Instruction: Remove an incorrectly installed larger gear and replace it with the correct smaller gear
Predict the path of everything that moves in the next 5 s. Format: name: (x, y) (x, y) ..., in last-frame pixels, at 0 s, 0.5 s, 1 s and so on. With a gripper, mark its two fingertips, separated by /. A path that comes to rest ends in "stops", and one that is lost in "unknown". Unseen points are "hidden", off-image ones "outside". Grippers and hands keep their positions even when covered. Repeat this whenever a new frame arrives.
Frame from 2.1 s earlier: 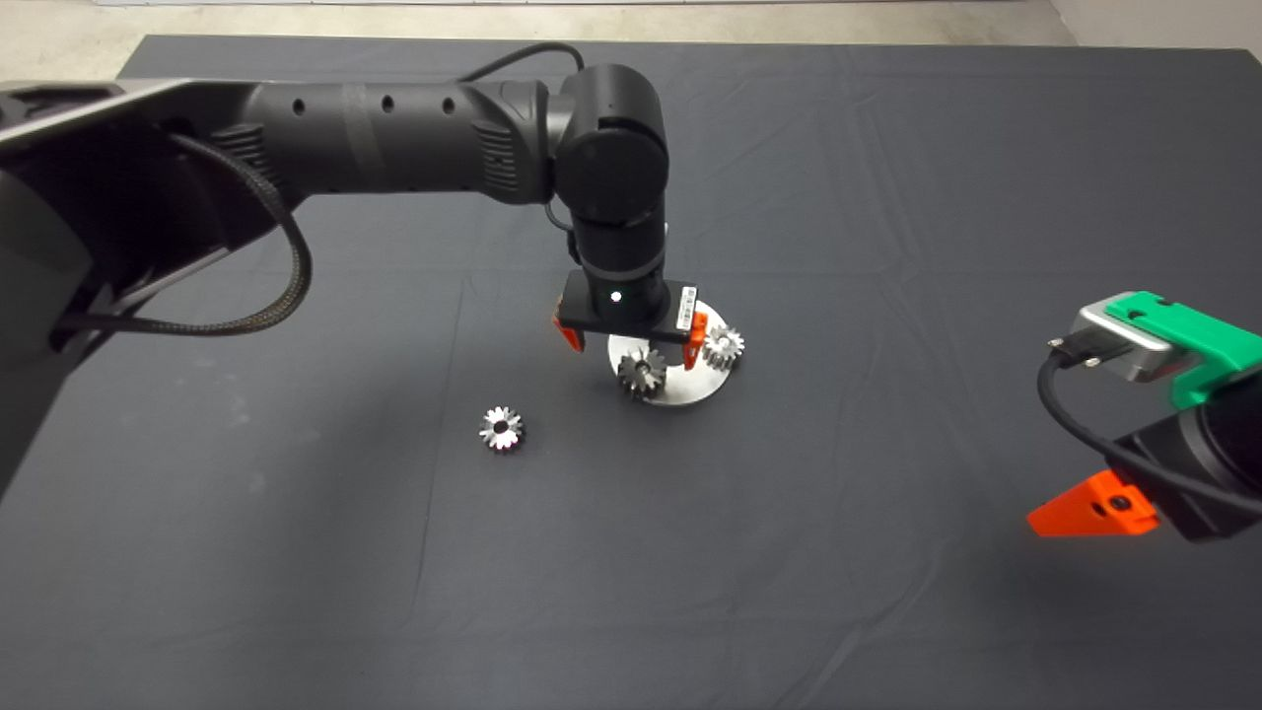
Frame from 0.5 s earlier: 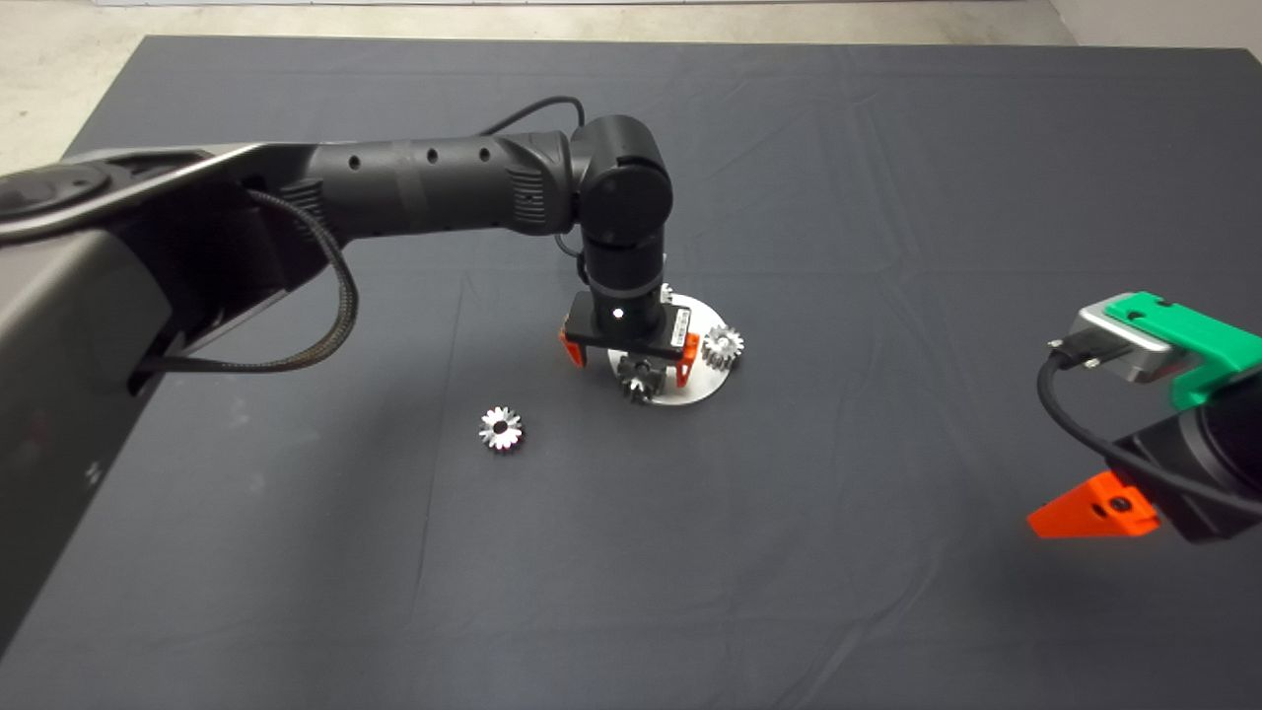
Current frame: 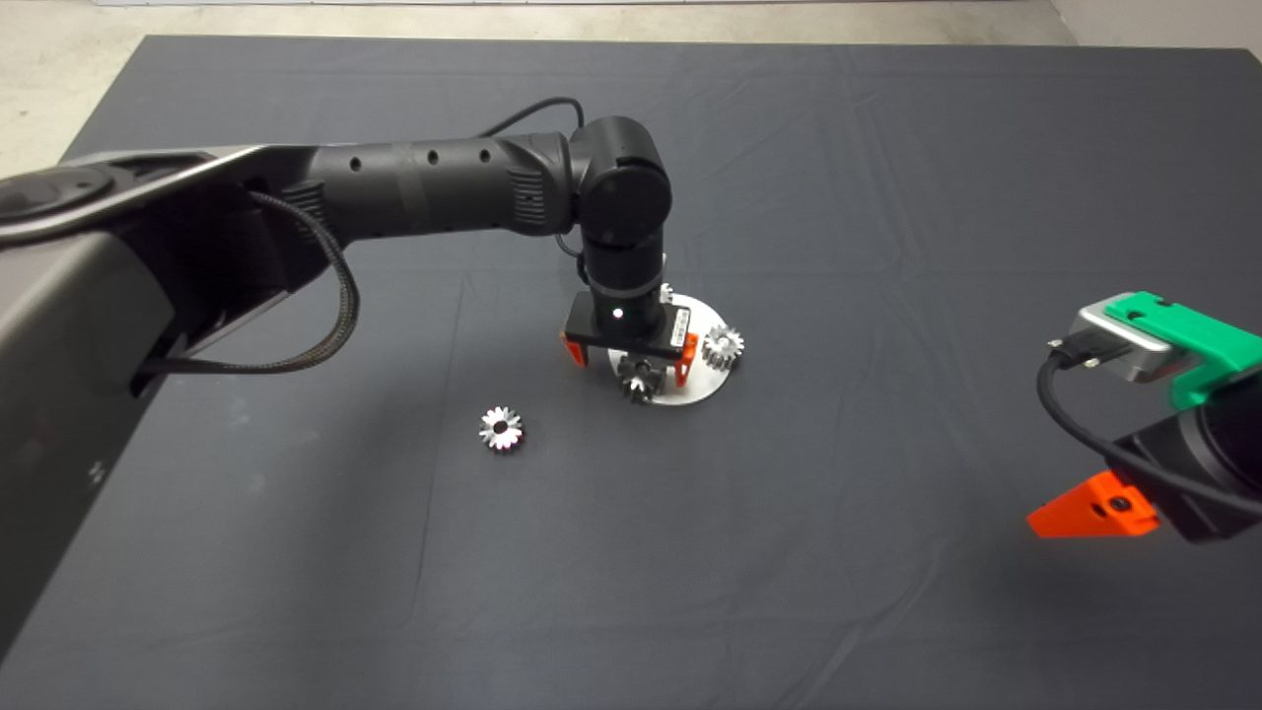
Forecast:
robot's left gripper: (597, 368)/(678, 379) (600, 368)/(676, 378) (608, 369)/(681, 378) (612, 370)/(680, 378) (617, 370)/(676, 378) (621, 371)/(675, 379) (625, 379)/(674, 388) stops

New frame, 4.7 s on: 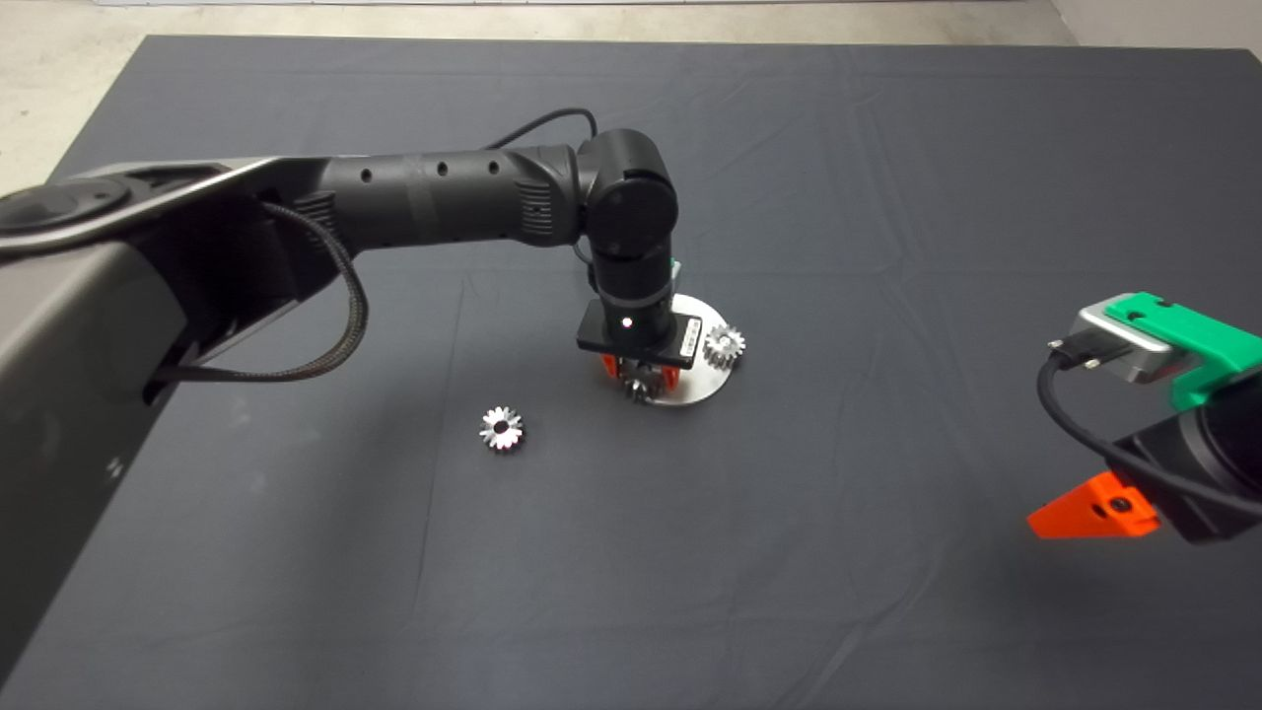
larger metal gear: (643, 373) (643, 373) (643, 373) (642, 371) (641, 357) (635, 339) (594, 330) (553, 321) (523, 318) stops
robot's left gripper: (631, 378)/(670, 384) (632, 379)/(669, 384) (632, 379)/(669, 384) (632, 378)/(669, 384) (633, 357)/(671, 364) (630, 339)/(668, 347) (571, 326)/(608, 332) (496, 313)/(532, 317) (509, 313)/(544, 315) (512, 330)/(546, 333) (511, 330)/(548, 333)

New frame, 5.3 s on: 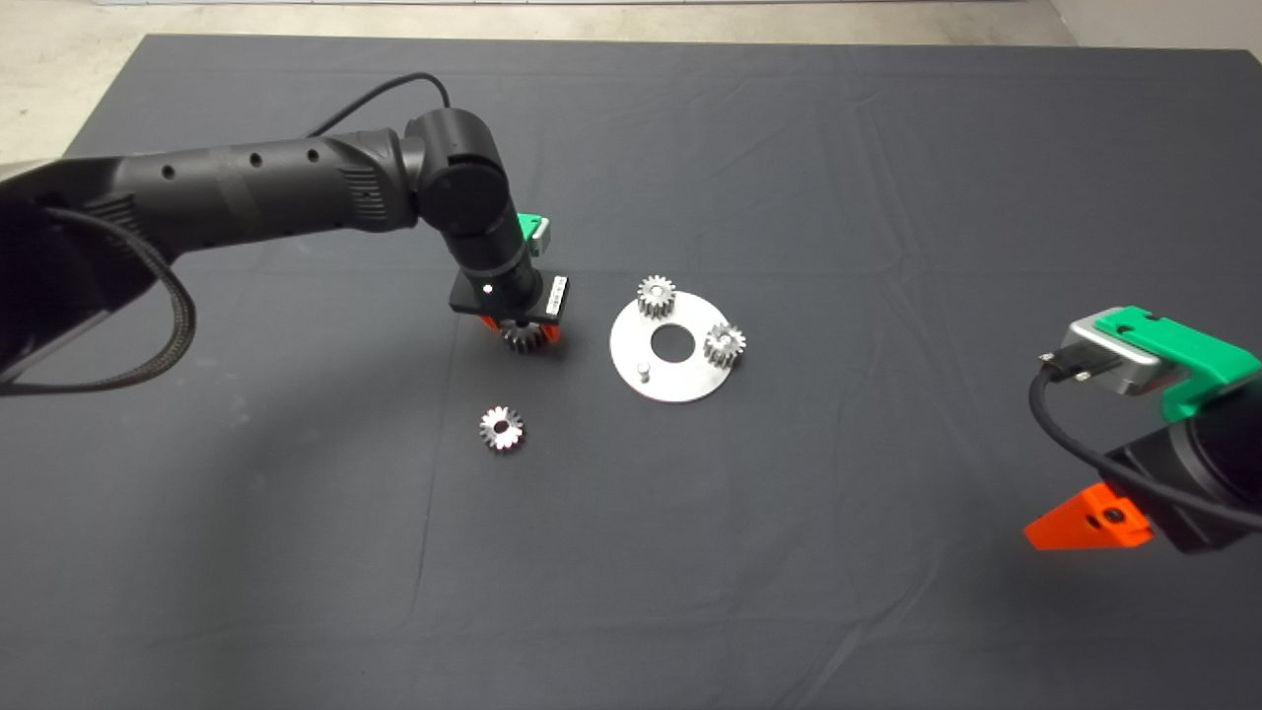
robot's left gripper: (512, 331)/(553, 335) (504, 336)/(553, 342) (455, 336)/(517, 342) (409, 376)/(482, 375) (428, 394)/(502, 393) (442, 396)/(515, 396) (453, 412)/(530, 413) (454, 413)/(537, 414) (454, 426)/(539, 426) (455, 426)/(540, 427) (458, 438)/(543, 440)

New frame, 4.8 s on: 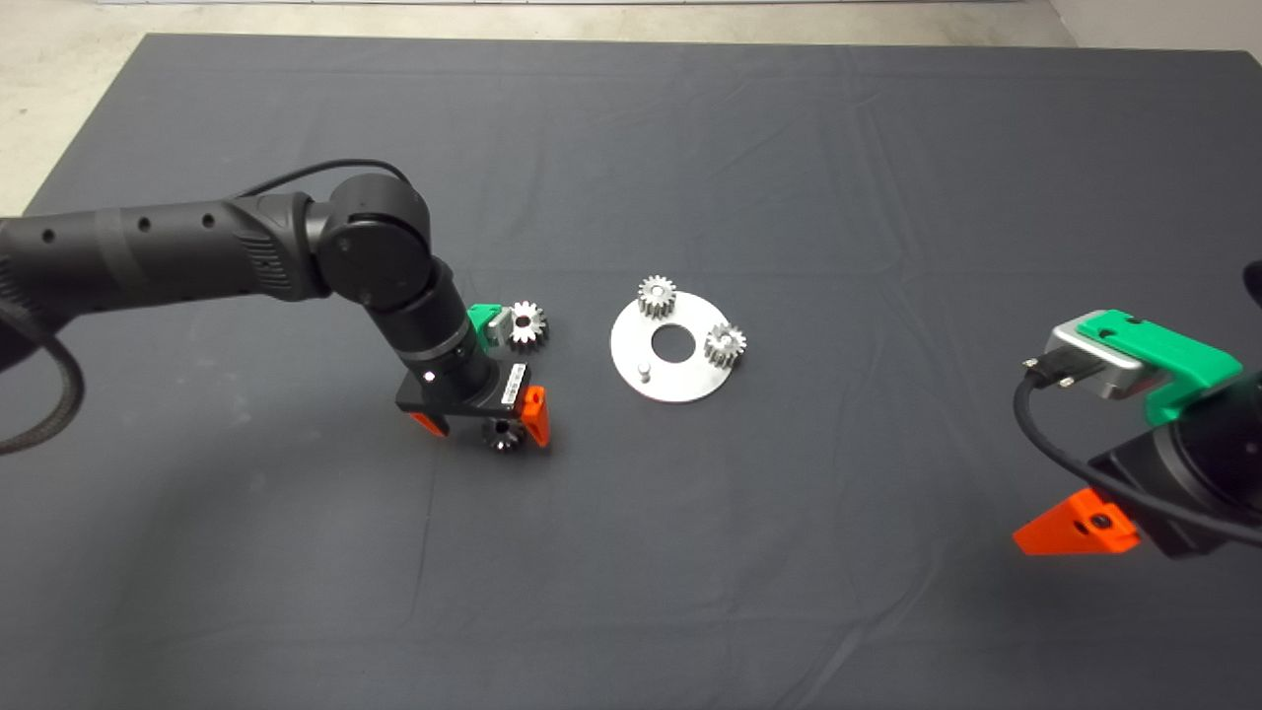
robot's left gripper: (456, 436)/(540, 437) (461, 438)/(546, 440) (481, 437)/(566, 441) (480, 433)/(562, 437) (483, 433)/(557, 436) (485, 435)/(554, 439) (482, 434)/(547, 438) stops

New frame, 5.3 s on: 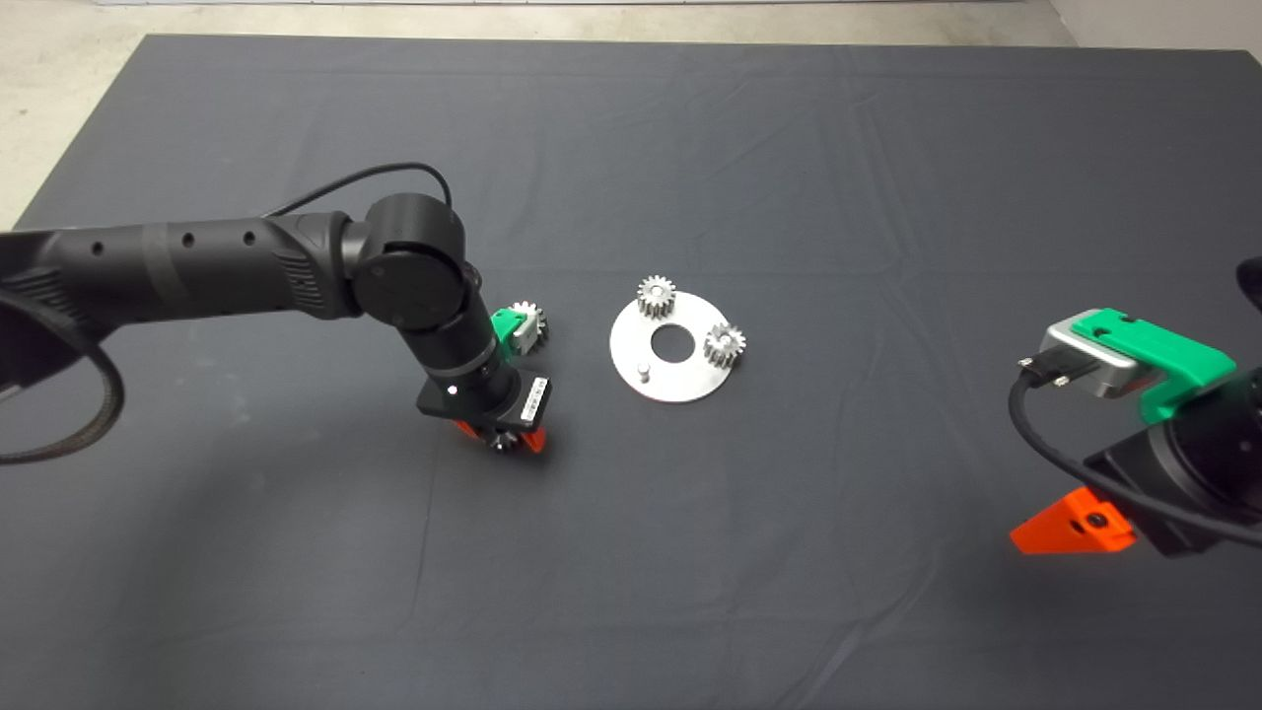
smaller metal gear: (503, 430) (503, 430) (503, 430) (503, 430) (503, 430) (503, 430) (503, 430) (503, 430) (504, 430) (513, 420) (536, 382)
robot's left gripper: (489, 435)/(538, 441) (489, 436)/(534, 442) (485, 437)/(531, 442) (483, 435)/(530, 439) (487, 435)/(534, 438) (489, 433)/(531, 435) (492, 430)/(526, 432) (493, 430)/(524, 432) (498, 431)/(526, 433) (499, 418)/(526, 420) (531, 378)/(559, 382)

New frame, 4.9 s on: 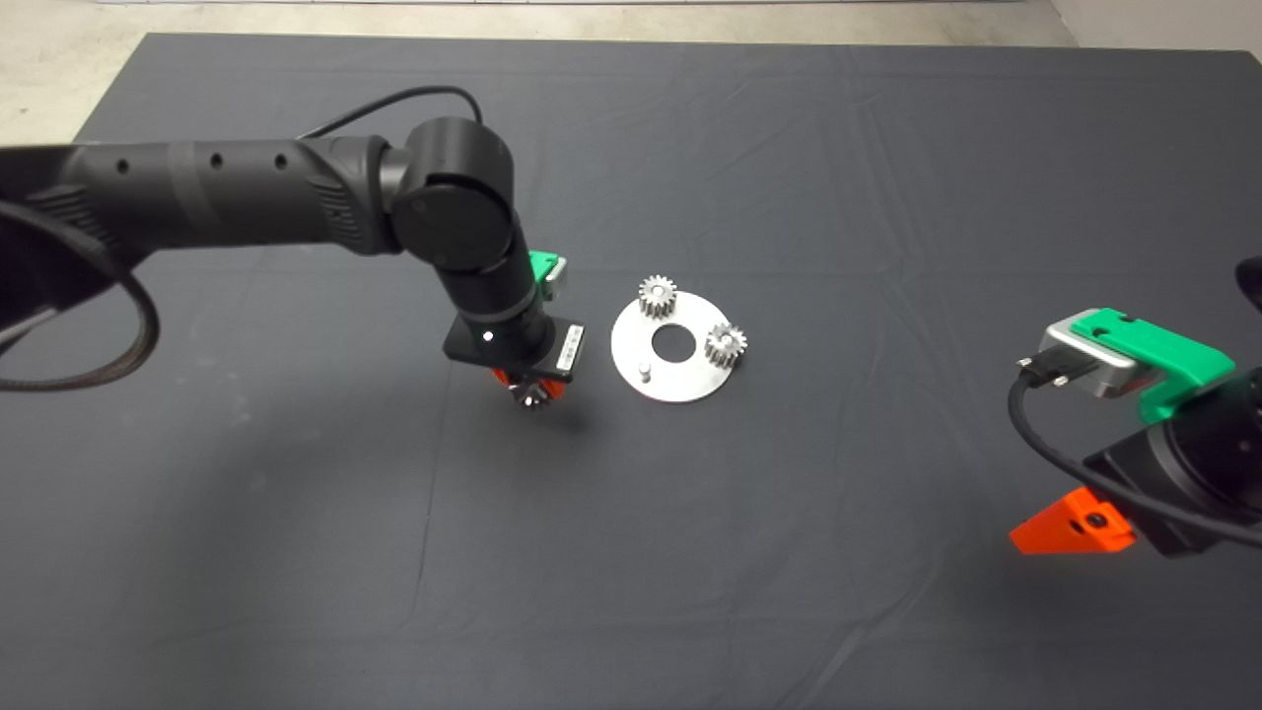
smaller metal gear: (530, 385) (575, 364) (619, 344) (637, 351) (636, 354) (632, 353) (631, 349) (629, 346) (629, 359) stops
robot's left gripper: (523, 386)/(551, 390) (587, 347)/(615, 353) (604, 341)/(631, 347) (622, 347)/(650, 353) (627, 352)/(655, 358) (625, 347)/(653, 352) (622, 344)/(649, 348) (622, 345)/(650, 348) (623, 360)/(650, 362) stops

